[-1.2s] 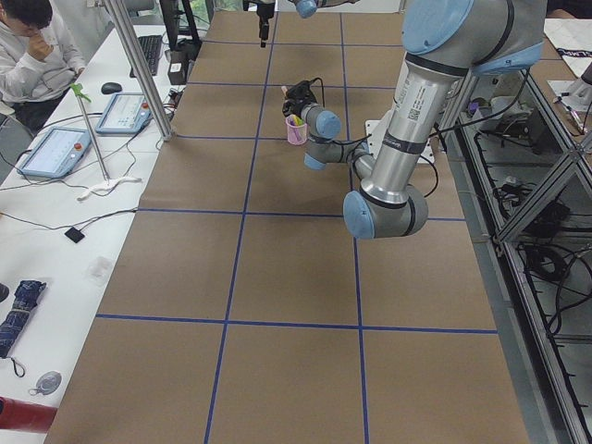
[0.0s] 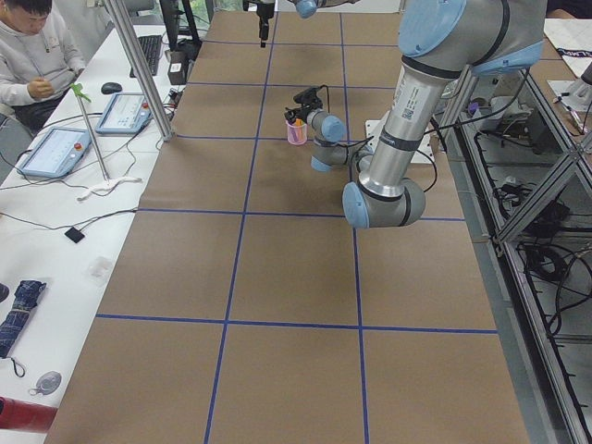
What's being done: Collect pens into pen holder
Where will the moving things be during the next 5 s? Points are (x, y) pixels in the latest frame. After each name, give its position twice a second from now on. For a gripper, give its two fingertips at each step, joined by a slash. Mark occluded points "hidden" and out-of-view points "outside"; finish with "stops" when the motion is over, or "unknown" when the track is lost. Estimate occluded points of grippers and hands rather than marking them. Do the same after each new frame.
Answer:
robot's left gripper: (288, 109)/(303, 100) (274, 125)/(292, 115) (249, 171)/(268, 158) (229, 216)/(248, 197) (210, 265)/(233, 243) (212, 308)/(233, 280) (247, 352)/(263, 319) (271, 347)/(280, 312) (279, 339)/(287, 305) stops
robot's right gripper: (264, 48)/(262, 39) (262, 43)/(260, 34) (268, 29)/(264, 21) (281, 14)/(277, 6) (296, 9)/(294, 1) (299, 10)/(298, 2) (298, 9)/(296, 1) (298, 9)/(296, 1) (297, 9)/(296, 1) (302, 10)/(300, 2) (302, 10)/(301, 2)

